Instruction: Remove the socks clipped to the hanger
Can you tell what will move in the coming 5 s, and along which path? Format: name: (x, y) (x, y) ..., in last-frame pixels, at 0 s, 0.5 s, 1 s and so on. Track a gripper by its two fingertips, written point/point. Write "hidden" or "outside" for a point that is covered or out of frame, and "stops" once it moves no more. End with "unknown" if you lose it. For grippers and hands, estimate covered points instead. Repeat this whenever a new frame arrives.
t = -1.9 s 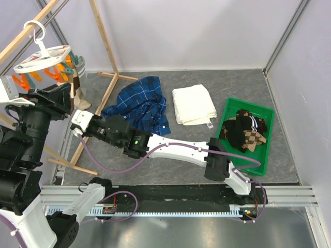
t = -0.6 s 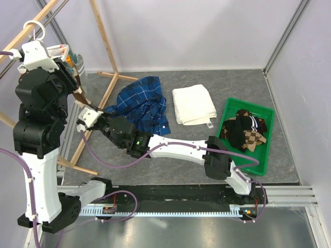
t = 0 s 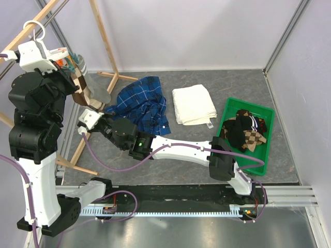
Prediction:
brown and cream striped sock: (80, 99) (80, 98) (80, 96) (75, 97) (77, 100) (77, 102) (78, 102) (81, 103) (79, 106) (79, 107) (79, 104)
grey sock with white stripes: (90, 83) (82, 76) (87, 80) (83, 78) (85, 80) (88, 82) (87, 82) (82, 77) (87, 82) (87, 84) (85, 80)
grey sock with white stripes: (90, 80) (82, 74) (87, 78) (83, 76) (85, 78) (88, 80) (87, 80) (82, 75) (87, 80) (87, 82) (85, 78)
robot's left gripper: (67, 70)/(67, 70) (67, 71)/(67, 71) (62, 76)/(74, 73) (54, 82)/(67, 78) (54, 75)/(66, 71) (80, 64)/(91, 63) (83, 60)/(94, 58) (82, 73)/(93, 71) (74, 69)/(84, 66) (81, 60)/(87, 59) (69, 56)/(74, 54)
robot's right gripper: (88, 106)/(88, 106) (91, 103)/(91, 103) (89, 100)/(89, 100) (85, 103)/(85, 103) (81, 106)/(81, 106) (82, 111)/(82, 111) (84, 110)/(84, 110) (80, 100)/(80, 100) (79, 109)/(79, 109) (80, 114)/(80, 114) (84, 107)/(84, 107)

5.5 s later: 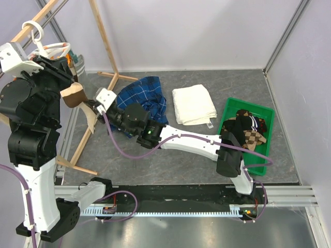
brown and cream striped sock: (79, 101) (80, 99) (72, 97) (76, 98) (81, 97) (78, 95) (69, 98) (68, 102) (69, 104) (71, 106) (71, 109)
brown and cream striped sock: (77, 84) (79, 81) (78, 81) (78, 82) (80, 81) (79, 83) (80, 88) (81, 89) (82, 89) (83, 89) (82, 86)
grey sock with white stripes: (83, 76) (91, 74) (91, 74) (94, 77) (96, 76) (92, 80) (92, 83) (92, 84) (93, 84) (94, 83) (95, 81)
grey sock with white stripes: (84, 74) (92, 73) (93, 73) (96, 75) (97, 75) (93, 78) (93, 81) (92, 82) (93, 82) (95, 81) (96, 79)
robot's left gripper: (57, 61)/(63, 58) (44, 67)/(51, 63) (37, 70)/(45, 66) (39, 73)/(48, 68) (35, 74)/(45, 69) (23, 74)/(34, 69) (24, 65)/(34, 61) (59, 60)/(68, 58) (69, 65)/(80, 62) (62, 67)/(74, 63) (53, 71)/(66, 67)
robot's right gripper: (85, 100)/(85, 100) (80, 94)/(83, 89) (72, 87)/(77, 79) (69, 99)/(76, 87) (77, 98)/(77, 98) (74, 95)/(74, 95) (67, 100)/(67, 100) (68, 105)/(68, 105) (69, 108)/(69, 108) (69, 111)/(69, 111) (66, 114)/(66, 114)

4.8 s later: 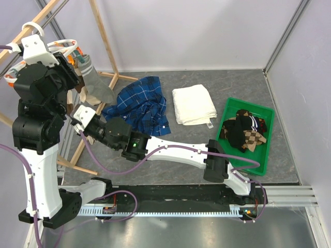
brown and cream striped sock: (71, 107) (71, 109) hidden (61, 111) (62, 113) (65, 116) (63, 115) (62, 112) (62, 113) (67, 117) (71, 118)
grey sock with white stripes: (95, 81) (97, 84) (97, 87) (95, 84) (98, 85) (96, 85) (98, 90) (96, 85) stops
grey sock with white stripes: (96, 79) (102, 79) (104, 81) (98, 82) (102, 82) (100, 82) (103, 86) (99, 82) stops
robot's left gripper: (57, 70)/(70, 65) (48, 75)/(61, 71) (32, 78)/(45, 73) (35, 79)/(50, 73) (49, 75)/(63, 70) (54, 83)/(67, 79) (44, 80)/(58, 75) (36, 82)/(50, 76) (49, 78)/(63, 73) (41, 82)/(54, 77) (32, 83)/(45, 79)
robot's right gripper: (67, 113)/(67, 113) (65, 113)/(65, 113) (60, 115)/(60, 115) (59, 118)/(59, 118) (58, 118)/(58, 118) (59, 118)/(59, 118) (58, 118)/(58, 118) (57, 118)/(57, 118) (57, 120)/(57, 120) stops

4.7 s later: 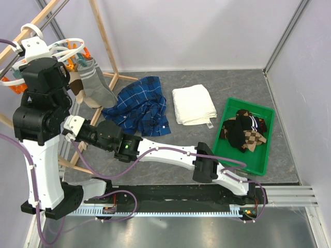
white round clip hanger: (41, 61) (41, 62) (41, 62) (42, 62) (45, 63) (46, 66) (46, 67) (47, 67) (43, 68) (38, 69) (36, 68)
brown and cream striped sock: (68, 119) (72, 118) (77, 121) (104, 124) (158, 105) (204, 116) (234, 126) (235, 128) (236, 128) (236, 129) (236, 126)
brown and cream striped sock: (80, 89) (80, 90) (81, 92) (81, 91) (80, 89) (79, 89) (82, 92) (85, 95) (81, 95) (79, 97) (76, 94)
grey sock with white stripes: (96, 85) (95, 88) (95, 90) (98, 88) (99, 86) (98, 87) (101, 90) (104, 94) (99, 93) (98, 94) (93, 89)
grey sock with white stripes: (99, 83) (99, 85) (99, 87) (102, 85) (102, 84) (101, 85) (105, 87) (108, 90) (102, 90) (102, 91) (97, 87)
robot's left gripper: (40, 82)/(53, 77) (31, 82)/(42, 79) (33, 78)/(37, 77) (40, 76)/(43, 75) (46, 76)/(50, 75) (48, 78)/(52, 77) (54, 82)/(57, 81) (53, 81)/(56, 80) (50, 80)/(53, 79) (47, 82)/(52, 80) (47, 83)/(53, 81)
robot's right gripper: (57, 122)/(57, 122) (57, 122)/(57, 122) (57, 125)/(57, 125) (89, 127)/(89, 127) (155, 80)/(155, 80) (225, 80)/(225, 80) (238, 120)/(240, 120) (241, 114)/(250, 116) (241, 119)/(246, 119) (252, 119)/(253, 120) (249, 110)/(249, 110)

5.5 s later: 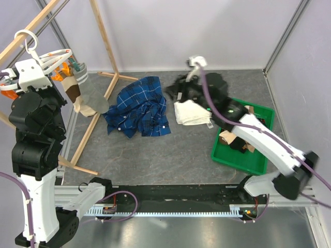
brown and cream striped sock: (76, 96) (75, 96) (75, 96) (74, 96) (77, 94) (79, 94) (83, 91) hidden hidden hidden hidden
grey sock with white stripes: (89, 90) (89, 90) (88, 89) (86, 86) (87, 84) (90, 82) (100, 80) (94, 91) (88, 103) (89, 105) (92, 101)
grey sock with white stripes: (90, 88) (90, 88) (88, 86) (86, 84) (87, 82) (88, 82) (92, 85) (94, 88) (97, 91) stops
robot's left gripper: (42, 85)/(50, 83) (35, 86)/(44, 82) (34, 85)/(44, 81) (34, 84)/(43, 80) (35, 84)/(44, 80) (35, 84)/(46, 80) (42, 85)/(57, 82) (44, 91)/(57, 87) (49, 84)/(62, 79) (52, 91)/(64, 87) (63, 88)/(73, 84)
robot's right gripper: (164, 89)/(172, 85) (105, 97)/(113, 86) (88, 99)/(95, 85) (78, 96)/(89, 84) (89, 87)/(89, 87) (91, 86)/(91, 86) (97, 75)/(97, 75) (81, 115)/(81, 115) (79, 115)/(79, 115) (87, 101)/(87, 101) (92, 96)/(92, 96)

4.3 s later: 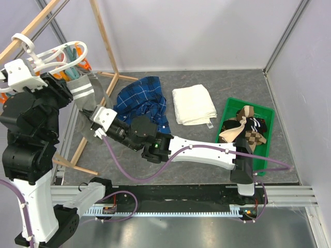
white round clip hanger: (39, 66) (38, 68) (37, 70) (36, 71) (36, 71) (34, 73) (33, 73) (35, 74) (34, 74) stops
grey sock with white stripes: (87, 106) (90, 103) (94, 100) (98, 96) (100, 93) (99, 95) (101, 88) (93, 86) (88, 85) hidden hidden
grey sock with white stripes: (99, 90) (97, 90) (96, 89) (94, 89) (92, 88) (91, 88) (94, 87) (93, 87) (90, 84) hidden hidden
robot's left gripper: (50, 84)/(63, 79) (56, 92)/(67, 88) (64, 84)/(75, 80) (64, 83)/(73, 78) (66, 84)/(66, 84) (63, 92)/(63, 92) (69, 86)/(69, 86) (72, 86)/(72, 86) (67, 87)/(77, 86) (47, 84)/(58, 79) (59, 77)/(71, 73)
robot's right gripper: (81, 110)/(81, 110) (92, 95)/(92, 95) (92, 94)/(92, 94) (93, 94)/(93, 94) (99, 85)/(99, 85) (95, 84)/(95, 84) (100, 93)/(110, 78) (82, 108)/(88, 88) (80, 105)/(80, 105) (81, 103)/(81, 103) (82, 107)/(82, 107)

